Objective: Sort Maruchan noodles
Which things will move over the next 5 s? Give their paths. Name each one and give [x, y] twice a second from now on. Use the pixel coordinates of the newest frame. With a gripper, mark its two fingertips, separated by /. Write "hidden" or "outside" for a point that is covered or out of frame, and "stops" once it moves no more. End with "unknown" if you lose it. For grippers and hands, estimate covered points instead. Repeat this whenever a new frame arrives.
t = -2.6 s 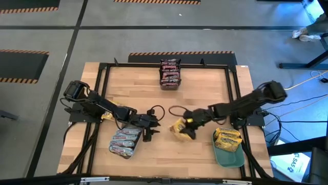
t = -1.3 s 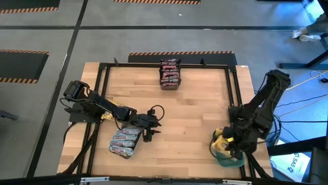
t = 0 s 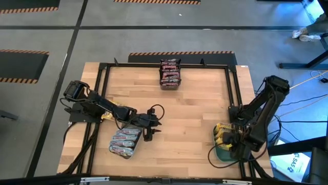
yellow Maruchan noodle packet: [111, 112] [111, 112] [111, 113] [111, 113] [115, 109] [134, 102] [165, 122] [167, 131] stops
robot's left gripper: [162, 125]/[161, 131] [161, 124]/[161, 129] [139, 103]/[141, 108] [114, 103]/[118, 107] [119, 104]/[122, 108] [146, 106]/[147, 111] [170, 122]/[170, 128] [165, 120]/[164, 126] [163, 114]/[163, 119] [167, 119]/[167, 125] [165, 129]/[166, 133]
robot's right gripper: [228, 147]/[229, 139] [217, 142]/[220, 134] [192, 124]/[195, 117] [186, 117]/[190, 112] [186, 118]/[190, 112] [186, 118]/[189, 112] [183, 120]/[187, 115] [175, 133]/[176, 125] [167, 143]/[167, 135] stops

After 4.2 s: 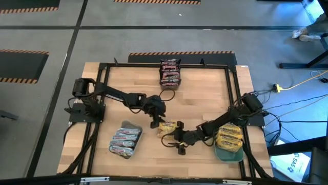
robot's left gripper: [166, 117]/[165, 122] [165, 124]/[166, 129] [167, 130]/[167, 134] [166, 135]/[166, 138] [169, 132]/[168, 136] [171, 130]/[170, 135] [171, 131]/[170, 136] [172, 129]/[171, 134] [173, 129]/[172, 134] [172, 128]/[171, 134] [162, 124]/[161, 131]
robot's right gripper: [168, 143]/[168, 136] [169, 143]/[169, 135] [169, 140]/[170, 133] [178, 142]/[178, 134] [179, 138]/[179, 130] [173, 137]/[175, 127] [174, 132]/[176, 122] [171, 138]/[172, 128] [171, 133]/[172, 128] [171, 132]/[171, 129] [174, 133]/[174, 130]

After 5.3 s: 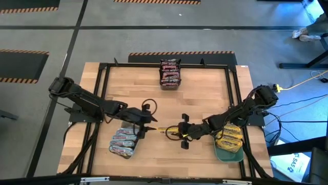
yellow Maruchan noodle packet: [170, 131] [167, 124] [165, 124] [163, 123] [161, 122] [159, 121] [159, 119] [166, 123] [186, 136] [218, 144] [227, 146]
robot's left gripper: [158, 122]/[157, 129] [158, 123]/[156, 130] [161, 121]/[160, 129] [163, 121]/[162, 128] [157, 120]/[157, 124] [159, 118]/[159, 123] [159, 118]/[159, 123] [158, 119]/[158, 126] [155, 117]/[155, 124] [156, 117]/[156, 124] [158, 116]/[158, 123]
robot's right gripper: [171, 134]/[172, 130] [170, 127]/[170, 123] [167, 127]/[168, 123] [162, 125]/[163, 121] [168, 128]/[168, 118] [159, 126]/[160, 114] [158, 124]/[159, 116] [159, 123]/[160, 119] [185, 137]/[185, 133] [215, 148]/[215, 145] [228, 151]/[229, 147]

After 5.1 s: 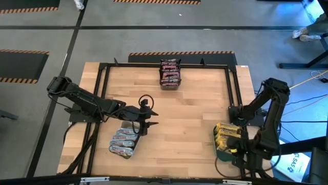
robot's left gripper: [159, 115]/[159, 123] [159, 115]/[159, 122] [159, 115]/[159, 122] [160, 115]/[160, 120] [157, 113]/[157, 113] [147, 106]/[147, 106] [138, 103]/[138, 103] [134, 103]/[134, 103] [130, 101]/[130, 102] stops
robot's right gripper: [229, 151]/[230, 147] [226, 151]/[227, 148] [229, 150]/[232, 142] [203, 134]/[204, 128] [188, 117]/[188, 116] [191, 105]/[191, 104] [194, 104]/[194, 103] [198, 102]/[198, 101] [202, 102]/[202, 101] stops

